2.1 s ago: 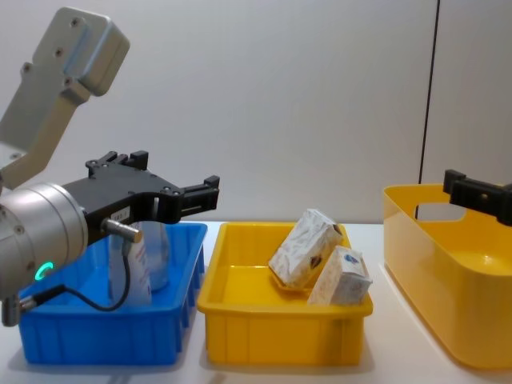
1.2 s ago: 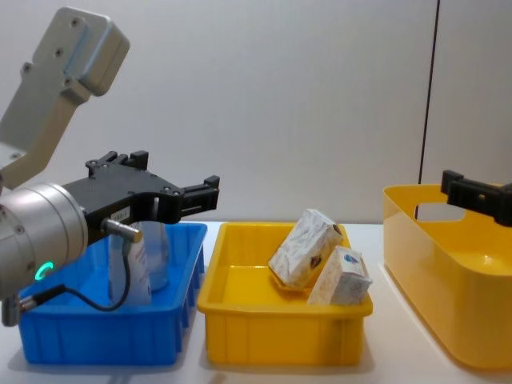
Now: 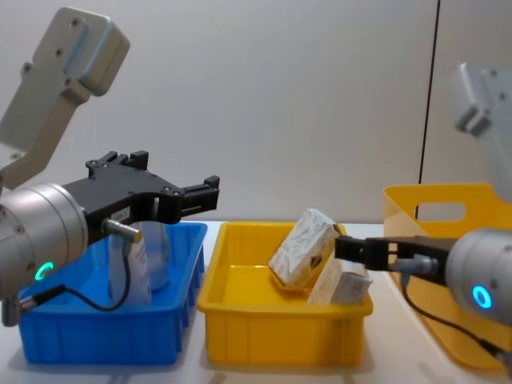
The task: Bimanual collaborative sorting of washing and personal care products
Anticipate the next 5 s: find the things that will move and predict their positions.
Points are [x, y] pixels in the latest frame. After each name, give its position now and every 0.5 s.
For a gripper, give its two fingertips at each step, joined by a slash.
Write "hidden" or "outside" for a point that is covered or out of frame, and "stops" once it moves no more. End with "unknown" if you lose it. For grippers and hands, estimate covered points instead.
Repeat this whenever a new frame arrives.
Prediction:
small white tissue pack with blue logo: [338, 288] [338, 288] [338, 288] [336, 288] [330, 286] [324, 285] [322, 275] [324, 241] [358, 192] [430, 143] [482, 155]
right gripper: [339, 247]/[410, 246] [324, 258]/[393, 256] [308, 269]/[375, 266] [299, 275]/[361, 272] [298, 275]/[352, 272] [297, 275]/[342, 272] [303, 266]/[338, 264] [307, 232]/[343, 230] [339, 180]/[375, 178] [406, 133]/[442, 130] [462, 143]/[498, 141]

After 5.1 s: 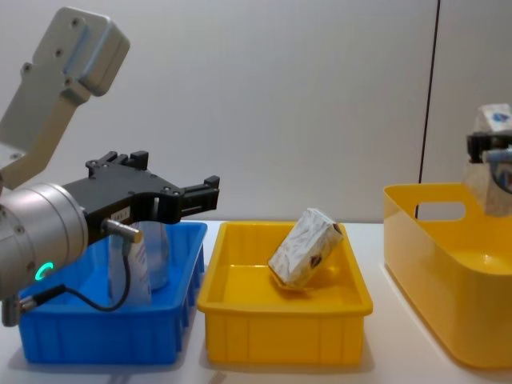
small white tissue pack with blue logo: [492, 160] [504, 268] [509, 299] hidden hidden hidden hidden hidden hidden hidden hidden
blue and white cleanser tube with red logo: [129, 252] [129, 252] [129, 252] [129, 252] [129, 252] [129, 252] [129, 252] [129, 252] [126, 251] [128, 239] [149, 197]
left gripper: [141, 162]/[214, 191] [141, 162]/[214, 191] [141, 162]/[214, 191] [132, 163]/[205, 192] [111, 175]/[185, 199] [86, 194]/[160, 209] [91, 213]/[160, 226] [97, 230]/[156, 240] [107, 239]/[145, 244] [117, 230]/[144, 233] [138, 187]/[165, 191]
right gripper: [472, 148]/[508, 146] [477, 165]/[510, 164] [460, 154]/[510, 153] [445, 139]/[510, 137] [440, 133]/[510, 130] stops

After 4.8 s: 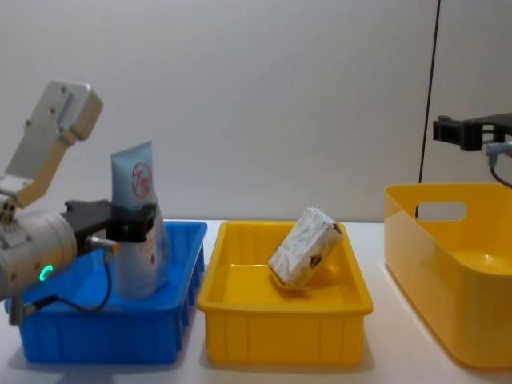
blue and white cleanser tube with red logo: [134, 222] [170, 160] [223, 119] [279, 103] [304, 98] [312, 95] stops
left gripper: [123, 211]/[150, 215] [159, 150]/[188, 156] [213, 109]/[242, 115] [272, 92]/[299, 98] [298, 86]/[324, 92] [306, 84]/[332, 89] [308, 83]/[334, 89] stops
right gripper: [438, 130]/[510, 127] [438, 130]/[510, 127] [438, 130]/[510, 127] [434, 131]/[510, 126] [415, 139]/[492, 124] [384, 151]/[454, 131] [355, 163]/[419, 137] [333, 168]/[392, 139] [310, 173]/[365, 140] [290, 174]/[338, 144] [285, 174]/[320, 151]

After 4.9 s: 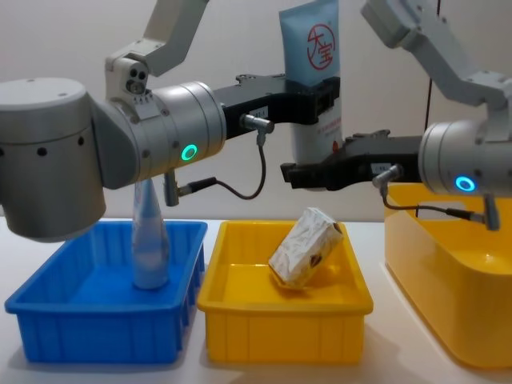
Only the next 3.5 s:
blue and white cleanser tube with red logo: [314, 94] [312, 95] [328, 89] [362, 90] [411, 100] [464, 127] [500, 164] [495, 234]
left gripper: [309, 83]/[335, 89] [304, 82]/[342, 90] [293, 79]/[353, 92] [288, 78]/[357, 94] stops
right gripper: [286, 174]/[322, 150] [283, 174]/[313, 155] [297, 165]/[328, 149] [328, 161]/[360, 148] [376, 165]/[409, 157] [430, 187]/[464, 181] [470, 221]/[505, 215] [477, 231]/[510, 223]

